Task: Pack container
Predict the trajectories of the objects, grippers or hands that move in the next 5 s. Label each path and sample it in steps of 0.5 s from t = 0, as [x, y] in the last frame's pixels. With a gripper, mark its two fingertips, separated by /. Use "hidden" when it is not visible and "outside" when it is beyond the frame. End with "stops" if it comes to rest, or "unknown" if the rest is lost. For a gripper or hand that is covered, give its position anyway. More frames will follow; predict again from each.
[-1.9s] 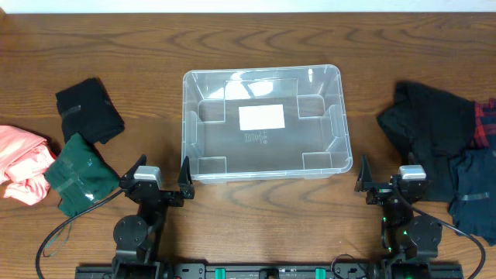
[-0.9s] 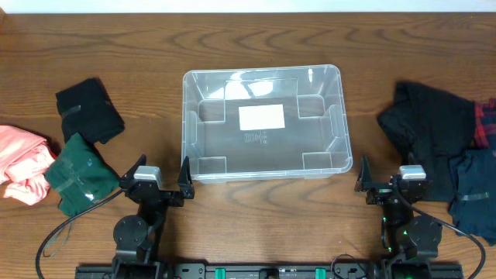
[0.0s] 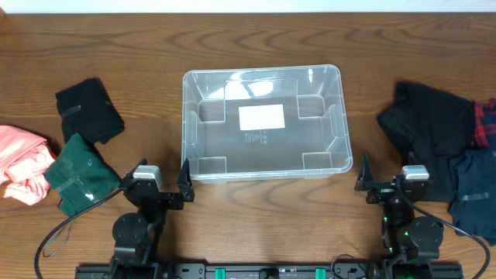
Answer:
large black garment: [429, 137] [429, 137] [429, 137] [429, 137] [424, 134] [396, 109] [304, 78] [275, 105] [264, 119] [263, 124] [263, 125]
robot's left gripper: [146, 160]/[186, 161] [127, 148]/[173, 146] [125, 132]/[172, 129] [126, 131]/[173, 128] [126, 129]/[173, 127] [126, 129]/[173, 127] [126, 129]/[173, 127] [90, 141]/[136, 125] [69, 156]/[110, 131] stops
robot's right gripper: [365, 154]/[409, 154] [388, 128]/[438, 134] [397, 108]/[444, 109] [396, 146]/[437, 142] [417, 147]/[425, 146] [409, 103]/[415, 103] [316, 87]/[321, 83] [274, 122]/[277, 118] [262, 140]/[267, 130] [305, 98]/[347, 78] [441, 152]/[488, 167]

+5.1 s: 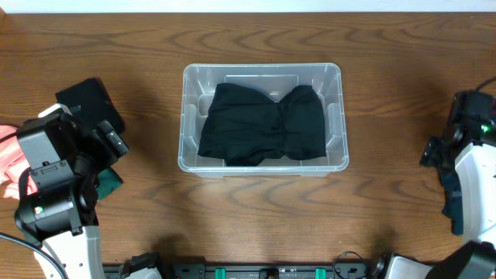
navy folded garment: [473, 195] [471, 192] [470, 189] [466, 177] [422, 123] [313, 88] [276, 120] [247, 138] [239, 143] stops
robot's right gripper: [442, 165]/[486, 181] [437, 172]/[478, 187] [440, 174]/[477, 185] [455, 182]/[455, 182] [429, 86]/[429, 86] [299, 93]/[299, 93] [256, 127]/[256, 127] [242, 136]/[242, 136] [225, 144]/[240, 125] [254, 148]/[254, 148] [252, 149]/[252, 149]

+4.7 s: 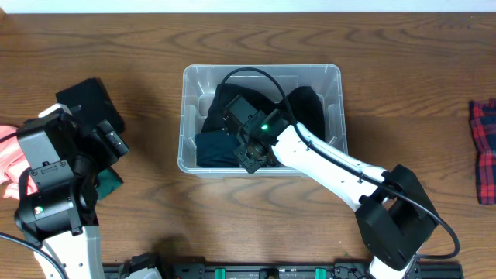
red plaid garment: [486, 151] [486, 151] [486, 151] [486, 151] [486, 151] [486, 151] [483, 141] [478, 118] [466, 98] [367, 97] [268, 97]
robot's right gripper: [253, 154]/[253, 154] [267, 119]/[267, 119] [264, 147]/[264, 147] [275, 131]/[289, 125] [423, 101]/[467, 113] [475, 144]/outside [484, 143]/outside outside [470, 85]/[480, 87] [312, 83]/[319, 79] [260, 111]/[265, 107]

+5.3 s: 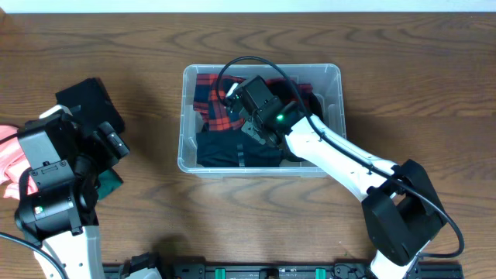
green folded garment: [81, 175] [81, 175] [81, 175] [81, 175] [81, 175] [88, 169] [97, 158] [178, 110] [266, 113] [304, 128] [306, 134]
robot's left gripper: [70, 158]/[111, 133] [70, 158]/[111, 133] [70, 158]/[111, 133] [54, 164]/[93, 135] [33, 212]/[52, 175] [66, 191]/[82, 167] [85, 158]/[86, 156] [168, 102]/[171, 102] [289, 104]/[292, 105] [297, 128]/[300, 127] [233, 108]/[268, 103]
robot's right gripper: [256, 119]/[261, 111] [239, 94]/[261, 68] [228, 119]/[239, 109] [241, 98]/[274, 74] [316, 91]/[359, 77] [317, 91]/[360, 78] [320, 91]/[364, 79] [375, 86]/[422, 90] [388, 89]/[435, 96] stops

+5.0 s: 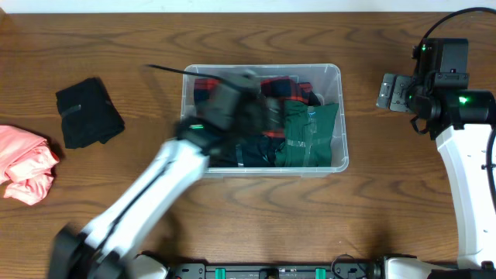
pink garment: [25, 163] [25, 163] [25, 163] [25, 163] [25, 160] [26, 125] [166, 107] [257, 101] [258, 112] [259, 120] [264, 122]
robot's left gripper: [233, 108]/[268, 103] [54, 131]/[83, 101] [2, 160]/[20, 126] [3, 180]/[16, 147] [15, 174]/[22, 158] [22, 126]/[23, 124] [176, 75]/[178, 74] [264, 121]/[266, 122] [240, 126]/[262, 123] [235, 95]/[236, 95] [254, 139]/[254, 139]
robot's right gripper: [388, 89]/[435, 97] [388, 89]/[435, 97] [384, 96]/[430, 102] [381, 100]/[427, 105] [381, 102]/[426, 106] stops

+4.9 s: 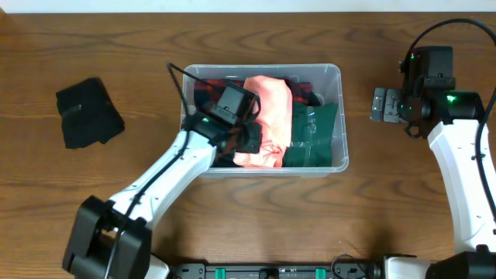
small black folded garment: [89, 113] [89, 113] [89, 113] [89, 113] [89, 113] [94, 111] [107, 104] [137, 104] [193, 111] [207, 121] [208, 124]
robot's left gripper: [253, 139]/[254, 139] [253, 79]/[254, 79] [266, 107]/[267, 107] [156, 67]/[195, 65] [7, 125]/[33, 95] [57, 127]/[74, 106] [100, 106]/[101, 105] [82, 70]/[83, 69] [192, 109]/[193, 109] [196, 119]/[211, 119] [156, 83]/[195, 90]

